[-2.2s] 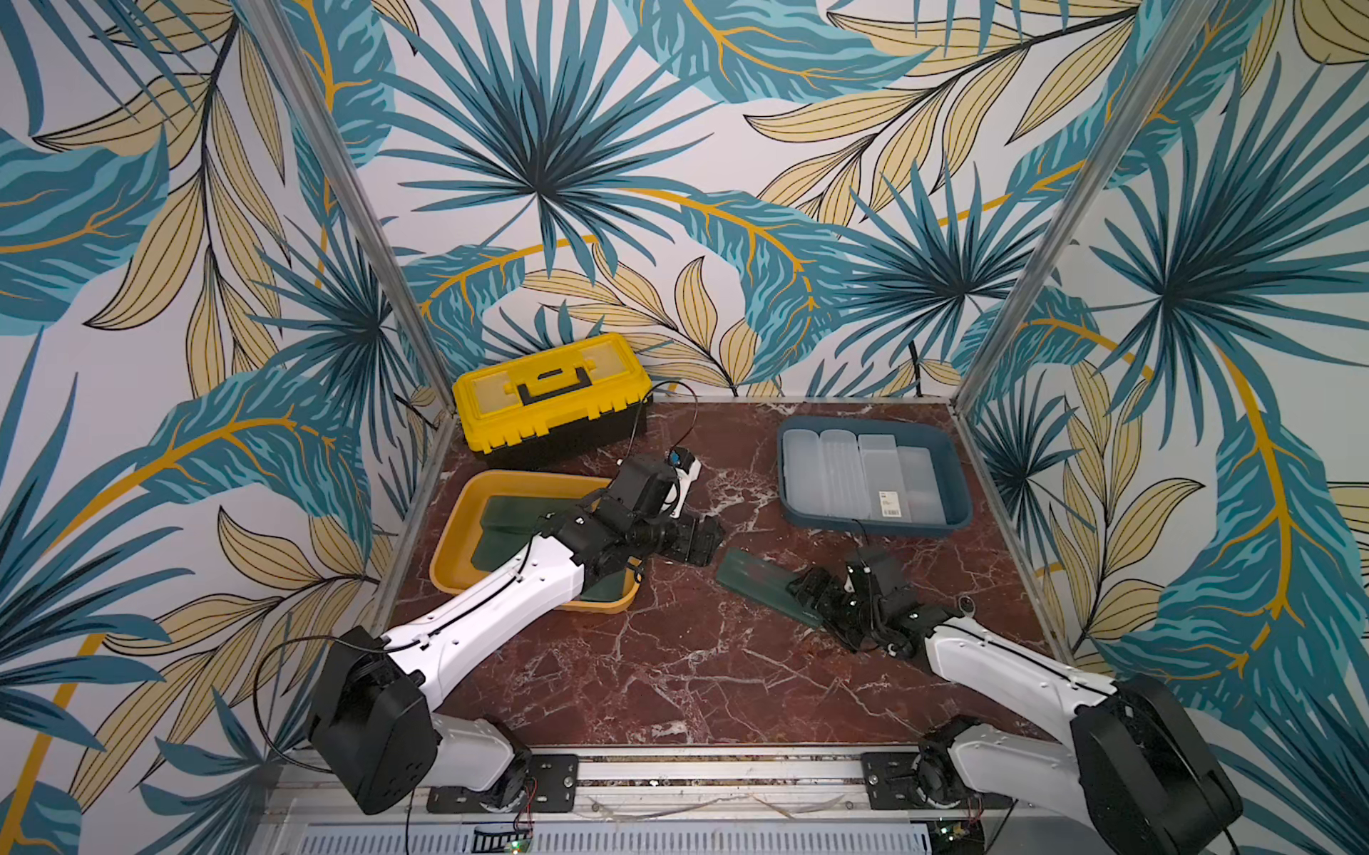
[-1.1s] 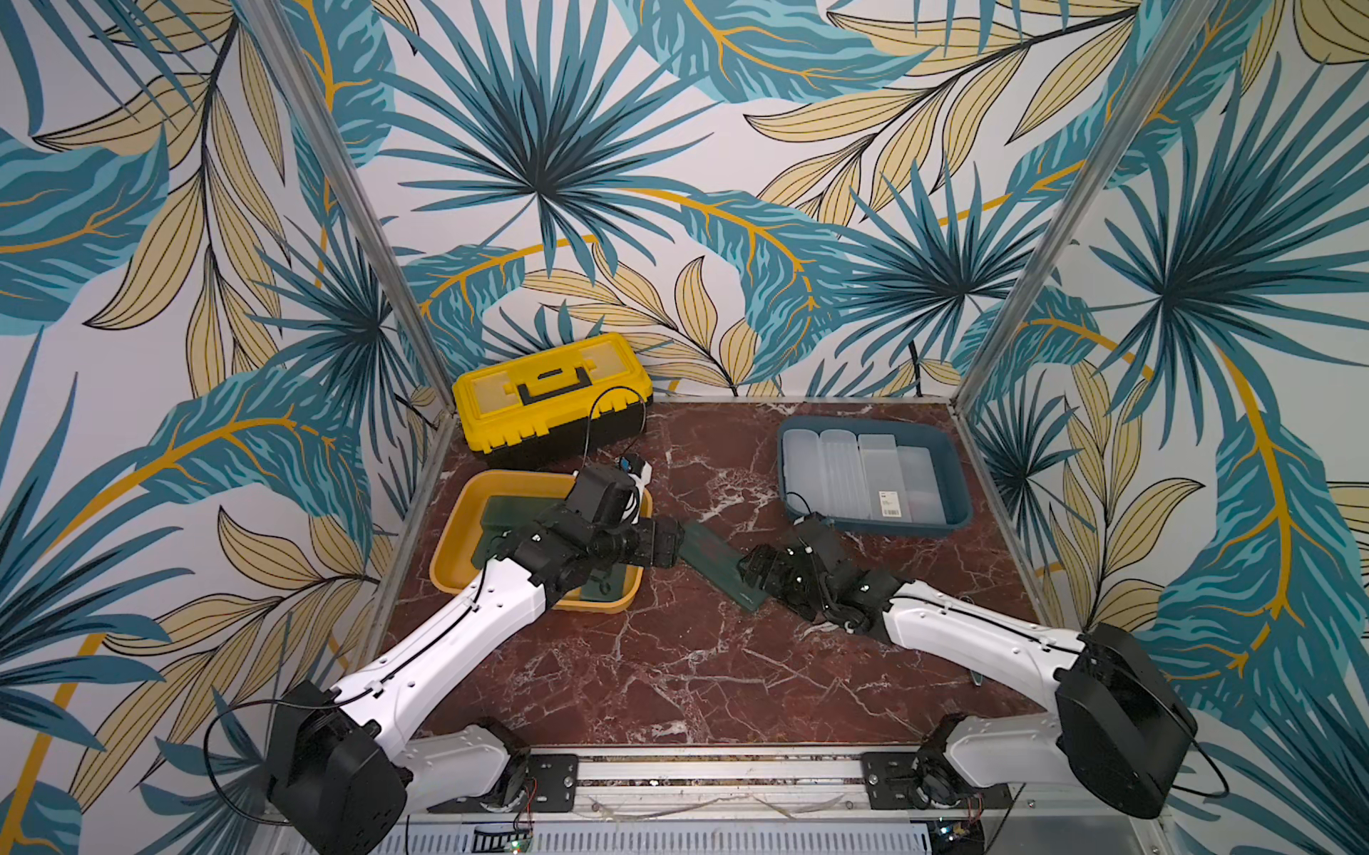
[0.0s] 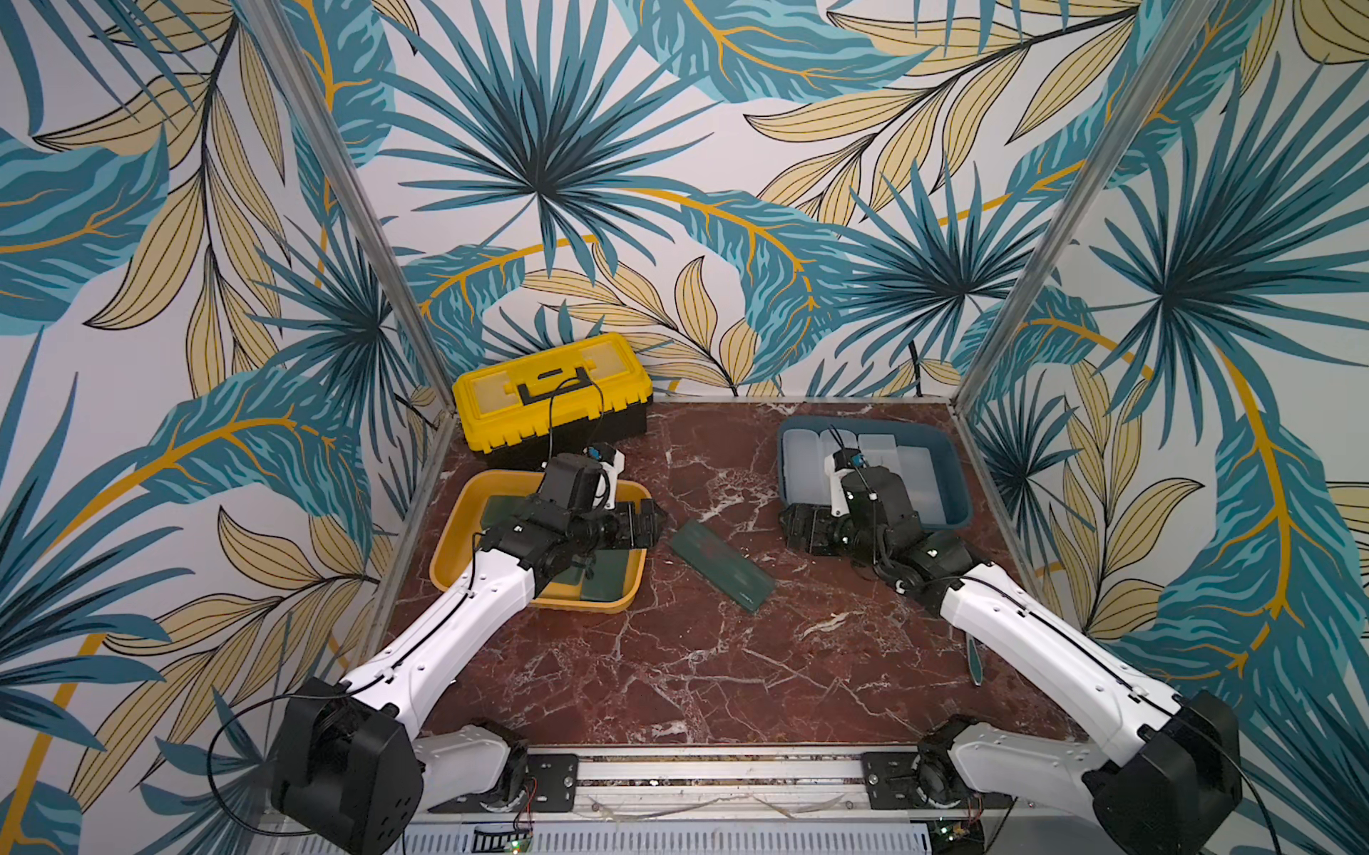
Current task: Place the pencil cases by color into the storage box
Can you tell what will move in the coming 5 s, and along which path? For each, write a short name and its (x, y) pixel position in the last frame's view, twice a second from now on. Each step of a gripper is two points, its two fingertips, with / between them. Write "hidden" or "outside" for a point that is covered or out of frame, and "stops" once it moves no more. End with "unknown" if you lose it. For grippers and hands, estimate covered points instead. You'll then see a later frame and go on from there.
dark green pencil case: (723, 566) (723, 566) (723, 566) (723, 566) (723, 566) (723, 566) (723, 566) (722, 564) (722, 560) (721, 556) (712, 532)
left gripper: (655, 545)/(663, 509) (648, 556)/(655, 517) (670, 573)/(674, 534) (712, 568)/(714, 533) (718, 573)/(739, 545) (715, 578)/(744, 552) (713, 583)/(742, 555) (709, 577)/(742, 555) (706, 569)/(742, 554) (702, 562)/(742, 554) (693, 524)/(735, 526)
right gripper: (783, 543)/(785, 509) (776, 558)/(781, 522) (770, 562)/(776, 528) (785, 571)/(790, 535) (800, 578)/(805, 541) (805, 583)/(805, 546) stops

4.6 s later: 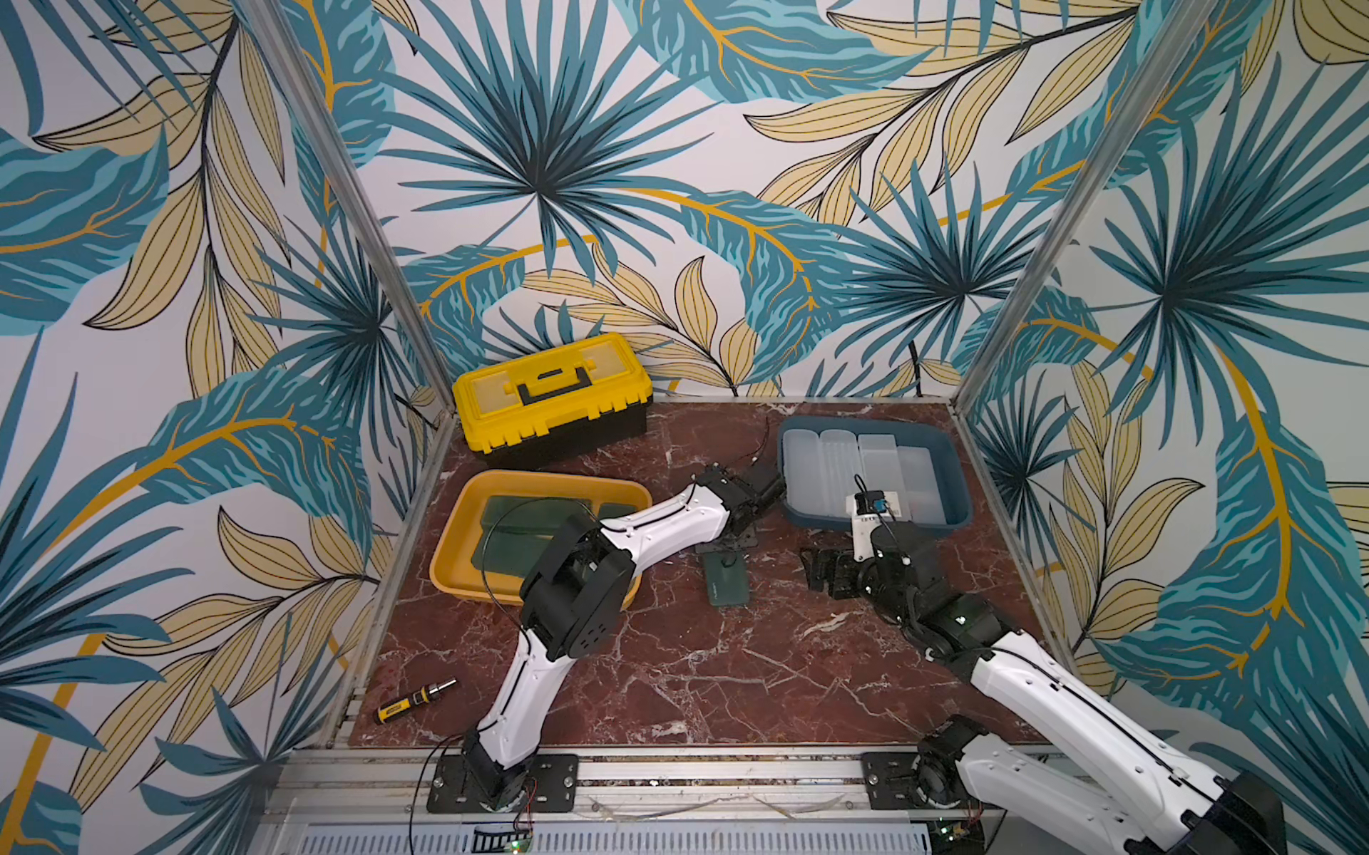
dark green pencil case: (721, 556) (710, 526) (620, 511) (613, 526) (605, 541) stops
left gripper: (702, 560)/(742, 554) (691, 515)/(734, 519) (599, 494)/(642, 496) (589, 506)/(632, 507) (580, 517)/(622, 517) (578, 530)/(625, 532) (583, 535)/(630, 537) (589, 540)/(636, 542) (595, 537)/(644, 537) (595, 511)/(631, 511) (573, 515)/(575, 477)
right gripper: (809, 588)/(802, 551) (811, 590)/(800, 551) (783, 603)/(768, 564) (785, 603)/(769, 562) (787, 603)/(770, 560) (791, 601)/(772, 558) (792, 601)/(773, 558) (793, 601)/(774, 558) (794, 601)/(774, 558) (787, 603)/(772, 560) (794, 564)/(787, 530)

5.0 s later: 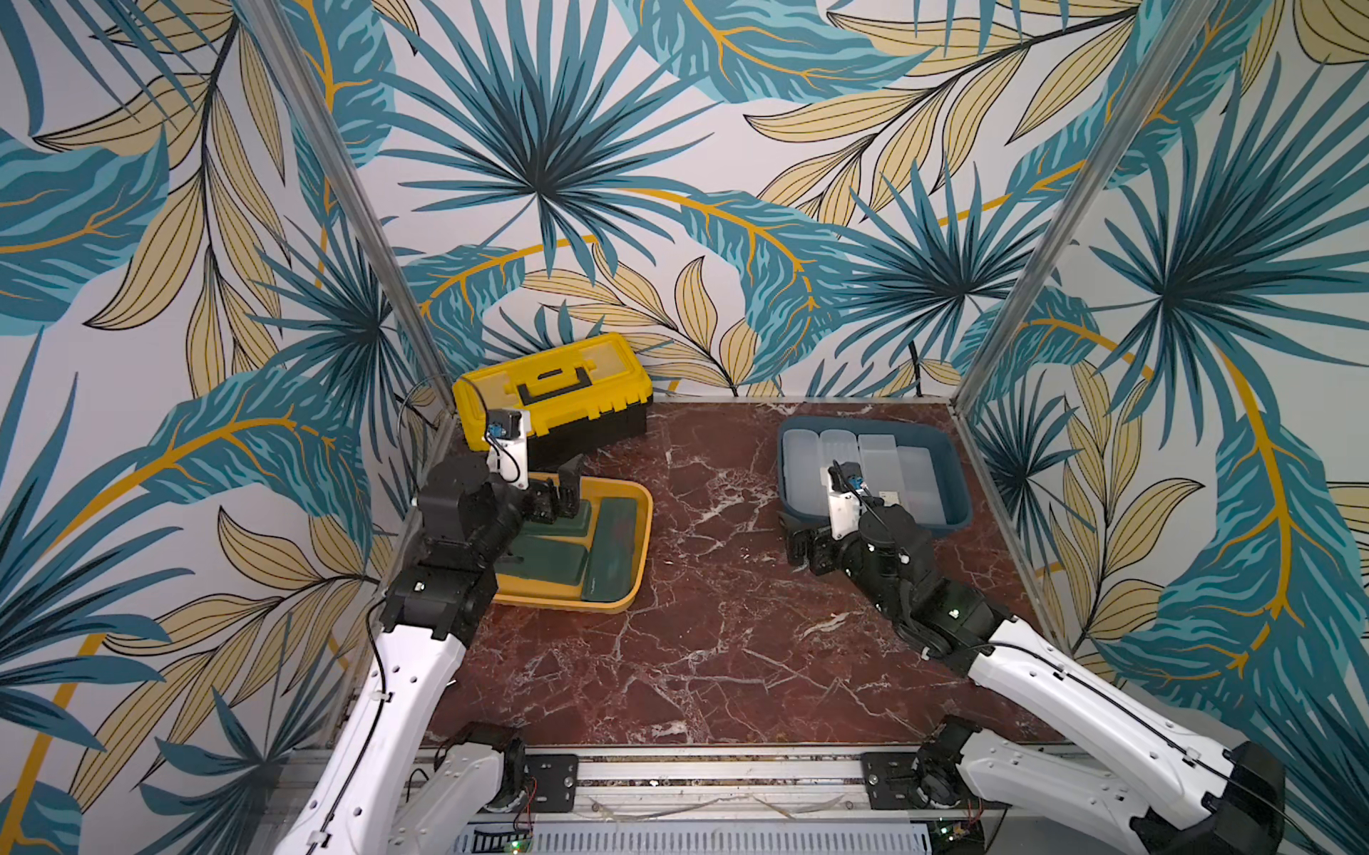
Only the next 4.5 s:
left gripper: (573, 515)/(575, 477) (567, 531)/(568, 494) stops
right gripper: (794, 564)/(787, 530) (830, 552)/(828, 515) (864, 542)/(865, 503) (880, 538)/(883, 504) (876, 538)/(878, 504) stops

